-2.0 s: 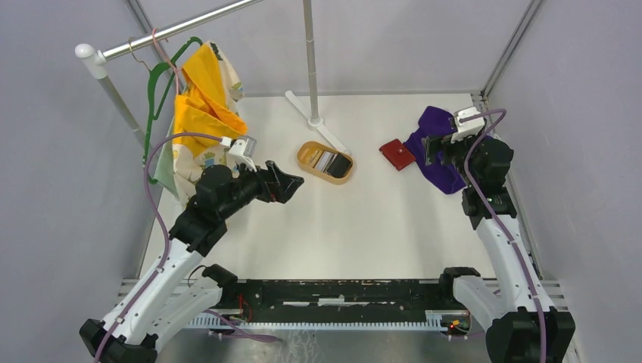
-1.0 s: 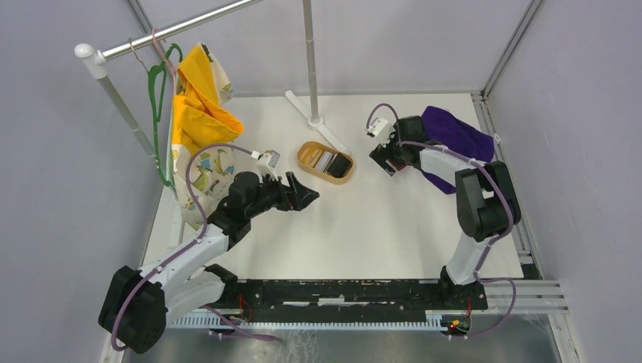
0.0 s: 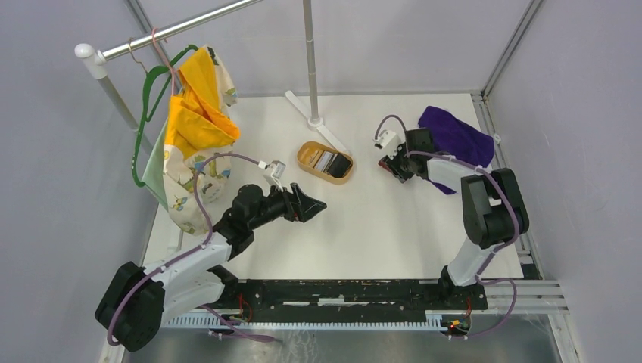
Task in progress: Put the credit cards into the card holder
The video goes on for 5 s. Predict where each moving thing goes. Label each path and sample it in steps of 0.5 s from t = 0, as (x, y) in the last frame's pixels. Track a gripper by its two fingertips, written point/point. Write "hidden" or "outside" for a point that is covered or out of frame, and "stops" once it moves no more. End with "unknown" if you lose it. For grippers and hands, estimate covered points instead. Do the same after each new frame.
red card holder: (395, 164) (376, 209) (377, 210) (368, 219) (355, 240) (356, 240) (360, 241) (366, 240) (366, 239) (367, 237) (370, 234)
robot's left gripper: (311, 201)/(325, 205) (318, 218)/(330, 223) (328, 231)/(339, 232) (337, 229)/(349, 229) (326, 227)/(338, 228) (327, 234)/(337, 236) (346, 234)/(347, 234) (352, 231)/(352, 231) (352, 231)/(352, 231) (351, 230)/(351, 230) (343, 205)/(357, 212)
robot's right gripper: (395, 175)/(401, 167) (381, 231)/(382, 204) (388, 213)/(395, 201) (379, 223)/(382, 217) (377, 235)/(376, 213) (368, 240)/(358, 222) (366, 243)/(360, 232) (369, 238)/(364, 228) (369, 237)/(366, 231) (371, 233)/(371, 233) (376, 224)/(376, 224)

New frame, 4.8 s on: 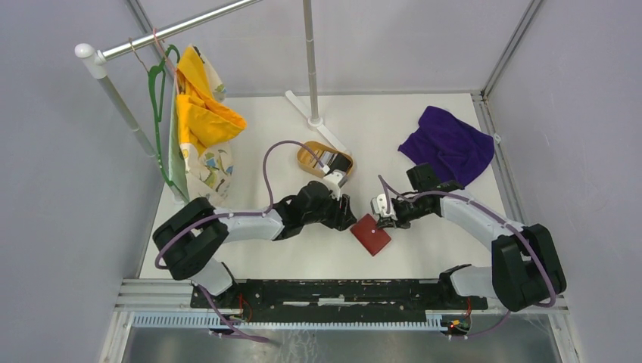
robot's left gripper: (345, 215)/(356, 221) (335, 227)/(349, 230) (343, 233)/(359, 231) (348, 227)/(369, 219) (344, 231)/(368, 225) (346, 230)/(363, 226) (339, 224)/(353, 226) (340, 221)/(350, 223) (339, 226)/(348, 228) (342, 221)/(353, 223) (360, 233)/(363, 233)
robot's right gripper: (375, 226)/(375, 226) (372, 219)/(372, 219) (371, 219)/(371, 219) (372, 219)/(372, 219) (372, 220)/(372, 220) (373, 219)/(373, 219) (382, 208)/(382, 208) stops

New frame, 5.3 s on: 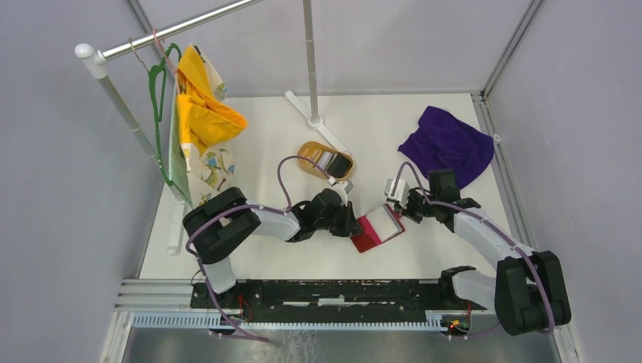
red card holder: (378, 228) (375, 222) (375, 222) (374, 222) (376, 224) (373, 227) (373, 227) (371, 227) (367, 229) (365, 232) (363, 233)
robot's left gripper: (360, 230)/(360, 230) (360, 218)/(360, 218) (360, 218)/(360, 218) (360, 219)/(360, 219) (361, 222)/(362, 222) (358, 226)/(359, 226) (358, 227)/(360, 227) (360, 226)/(361, 227) (362, 229)/(363, 229) (358, 231)/(360, 232) (347, 228)/(355, 230)
robot's right gripper: (394, 209)/(394, 209) (394, 211)/(398, 198) (395, 220)/(396, 215) (388, 223)/(389, 220) (378, 222)/(378, 218) (390, 218)/(391, 214) (385, 220)/(386, 217) (384, 221)/(384, 216) (378, 221)/(378, 215) (374, 228)/(374, 220) (369, 225)/(369, 218)

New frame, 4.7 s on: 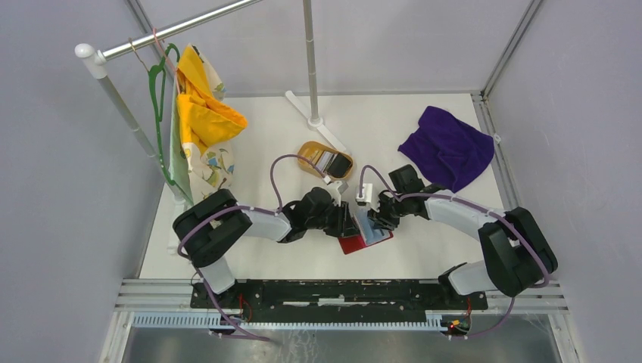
tan oval tray of cards: (326, 162) (326, 162) (326, 162) (326, 162) (326, 162) (326, 162) (326, 162) (326, 162) (330, 165) (335, 168) (341, 171)
robot's left gripper: (354, 231)/(359, 232) (343, 224)/(352, 227) (343, 231)/(347, 232) (339, 218)/(343, 220) (336, 220)/(341, 222) (323, 199)/(332, 200) (316, 154)/(337, 159) (311, 156)/(327, 157) (318, 159)/(332, 160) (327, 165)/(337, 165) (336, 165)/(344, 165)
robot's right gripper: (373, 227)/(374, 219) (366, 225)/(366, 219) (360, 238)/(359, 232) (351, 243)/(347, 236) (359, 227)/(358, 215) (366, 228)/(366, 227) (368, 224)/(368, 223) stops

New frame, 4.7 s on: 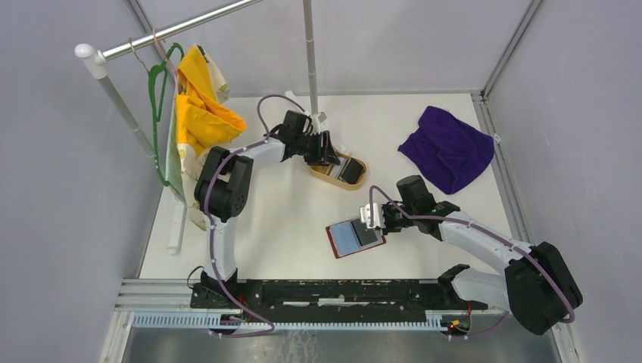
tan oval tray of cards: (338, 169) (344, 172) (351, 174) (355, 176) (359, 177) stops
robot's left gripper: (331, 165)/(340, 164) (341, 166)/(347, 165) (348, 169)/(354, 168) (352, 172)/(359, 171) (354, 176)/(361, 175) (355, 177)/(363, 176) (355, 176)/(365, 175) (356, 178)/(363, 177) (357, 177)/(365, 176) (364, 175)/(369, 173) (363, 181)/(370, 180)

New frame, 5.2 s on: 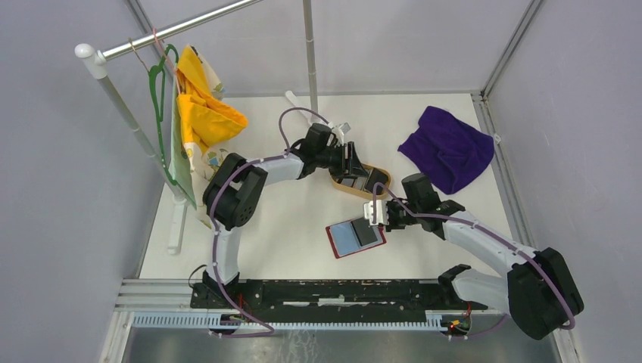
robot's left gripper: (358, 177)/(367, 176) (353, 177)/(365, 176) (359, 181)/(369, 181) (364, 181)/(373, 180) (368, 184)/(378, 183) (362, 182)/(371, 180) (360, 180)/(366, 178) (359, 177)/(361, 176) (358, 176)/(358, 176) (347, 164)/(347, 164) (339, 181)/(339, 181)

